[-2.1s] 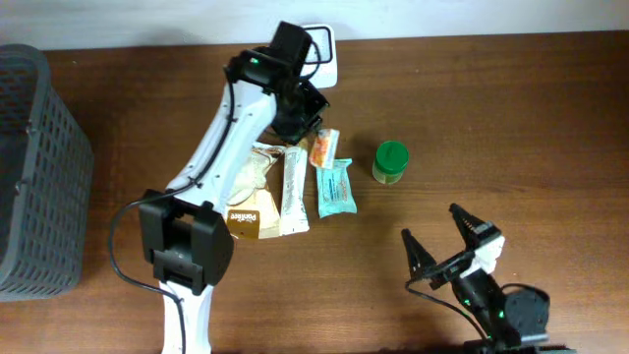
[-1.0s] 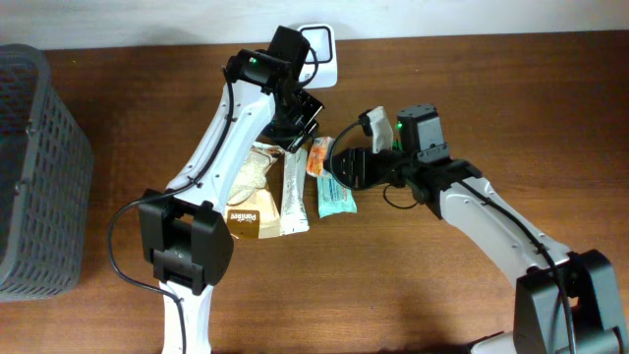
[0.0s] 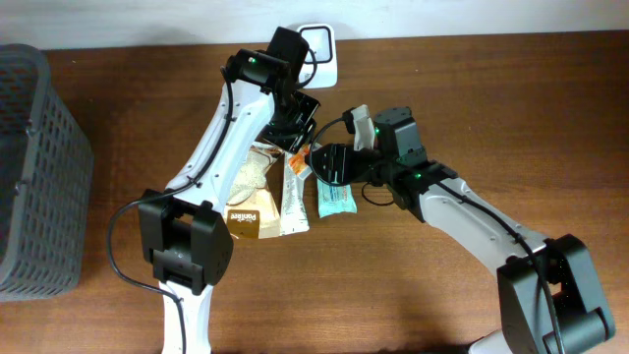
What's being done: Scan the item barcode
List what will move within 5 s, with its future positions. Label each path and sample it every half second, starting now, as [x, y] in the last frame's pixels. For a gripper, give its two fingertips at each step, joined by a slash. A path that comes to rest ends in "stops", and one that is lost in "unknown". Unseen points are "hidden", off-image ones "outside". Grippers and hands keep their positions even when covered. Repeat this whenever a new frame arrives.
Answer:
small orange packet: [304, 160] [311, 159] [318, 157] [332, 150] [372, 126] [392, 108] [353, 121] [341, 133] [354, 141] [381, 129] hidden
robot's left gripper: [309, 140]/[309, 140] [309, 140]/[309, 140] [309, 139]/[309, 139] [261, 161]/[290, 125] [208, 139]/[255, 127] [197, 139]/[245, 130] stops
robot's right gripper: [308, 157]/[325, 158] [310, 158]/[327, 162] [317, 160]/[324, 162] [340, 149]/[340, 149] [378, 134]/[378, 134] [391, 115]/[391, 115] [349, 132]/[349, 133] [340, 138]/[340, 139] [350, 144]/[350, 145] [383, 119]/[383, 119] [340, 36]/[340, 36]

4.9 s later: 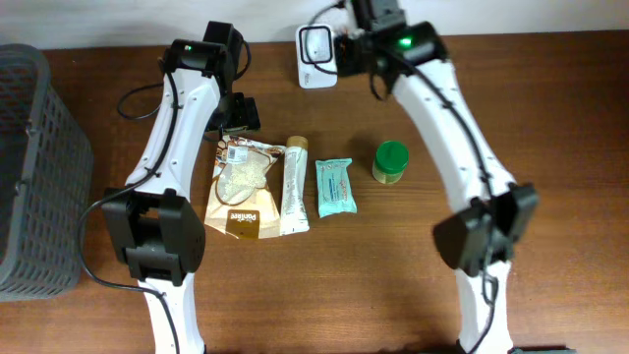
small orange packet: hidden hidden hidden hidden hidden [480, 106] [514, 176] [530, 204] hidden hidden [532, 204]
robot's left gripper: [197, 139]/[245, 130] [197, 139]/[245, 130] [197, 139]/[245, 130] [197, 139]/[245, 130] [197, 139]/[245, 130] [197, 139]/[245, 130] [198, 133]/[246, 124] [147, 129]/[196, 115] [141, 114]/[190, 102] stops
robot's right gripper: [349, 52]/[350, 52] [325, 37]/[326, 37] [324, 45]/[324, 45] [327, 59]/[327, 58] [343, 33]/[343, 32] [498, 109]/[499, 109] [519, 188]/[522, 191] [517, 173]/[536, 189] [376, 145]/[419, 133] [361, 156]/[404, 145] [368, 160]/[411, 154]

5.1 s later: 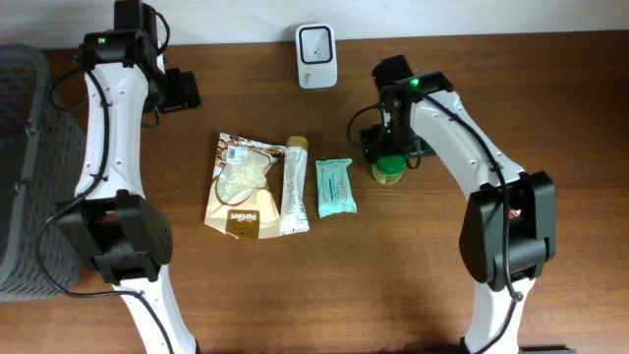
jar with green lid: [390, 162] [390, 162] [390, 162] [388, 164] [388, 165] [387, 165] [386, 167] [385, 168] [385, 150] [370, 151] [346, 150]
robot's right gripper: [373, 158]/[416, 154] [370, 165]/[411, 162] [372, 172]/[406, 154] [375, 171]/[398, 154] [368, 158]/[403, 163] [370, 156]/[410, 160] [364, 171]/[397, 159] [369, 173]/[399, 172] [371, 156]/[395, 155] [354, 153]/[377, 160] [338, 145]/[351, 167]

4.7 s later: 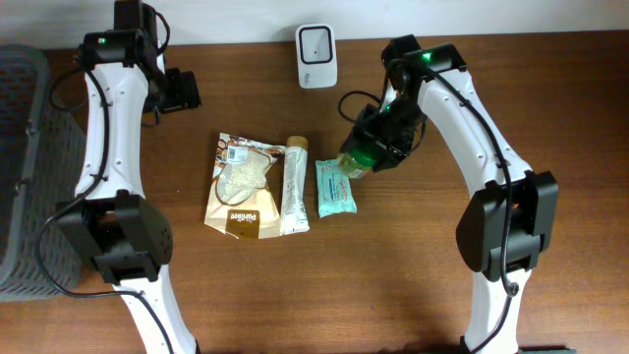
jar with green lid: [360, 157] [337, 146] [331, 130] [325, 115] [323, 104] [342, 109] [334, 49] [311, 25] [307, 27] [311, 29] [330, 47]
robot's right gripper: [345, 152]/[365, 167] [329, 131]/[340, 155] [308, 108]/[317, 134] [309, 92]/[313, 119] [315, 86]/[318, 112] [333, 108]/[351, 124] [339, 65]/[362, 60] [298, 23]/[319, 15] [303, 45]/[323, 38] [312, 32]/[333, 25] [314, 54]/[335, 47]

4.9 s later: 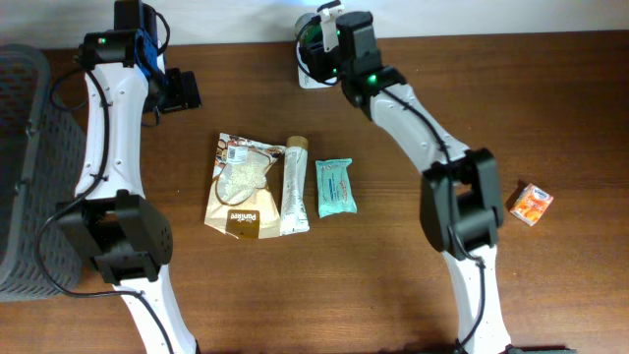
jar with green lid: [313, 34] [401, 96] [483, 150] [508, 163] [509, 159] [511, 157] stops
robot's right gripper: [308, 49]/[329, 43] [386, 114]/[409, 113] [472, 154]/[494, 163] [499, 163]/[520, 174] [495, 144]/[536, 166] [425, 100]/[469, 113] [346, 169]/[375, 171] [325, 183]/[344, 185] [323, 183]/[326, 183] [347, 159]/[348, 159] [342, 171]/[362, 173]

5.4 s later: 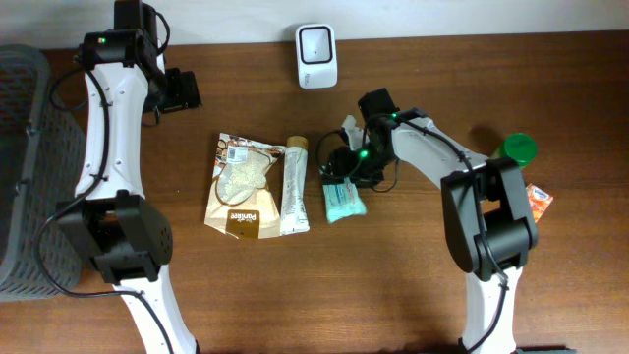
teal wipes pack: [343, 193] [344, 197] [374, 170] [365, 174] [357, 177] [349, 181] [352, 188] [356, 195] [359, 201] [359, 201] [342, 206]
robot's left gripper: [141, 114]/[190, 102] [141, 114]/[190, 102] [141, 114]/[190, 102] [141, 114]/[190, 102] [141, 114]/[190, 102] [141, 114]/[190, 102] [141, 114]/[190, 102] [142, 114]/[190, 102] [142, 114]/[190, 102] [209, 121]/[241, 110] [236, 125]/[269, 118]
robot's right gripper: [323, 181]/[342, 184] [321, 184]/[323, 185] [358, 152]/[361, 151] [349, 162]/[360, 155] [312, 171]/[328, 164] [327, 177]/[344, 176] [341, 203]/[358, 202] [372, 185]/[389, 184] [374, 177]/[388, 176] [362, 186]/[374, 187] [353, 195]/[358, 196]

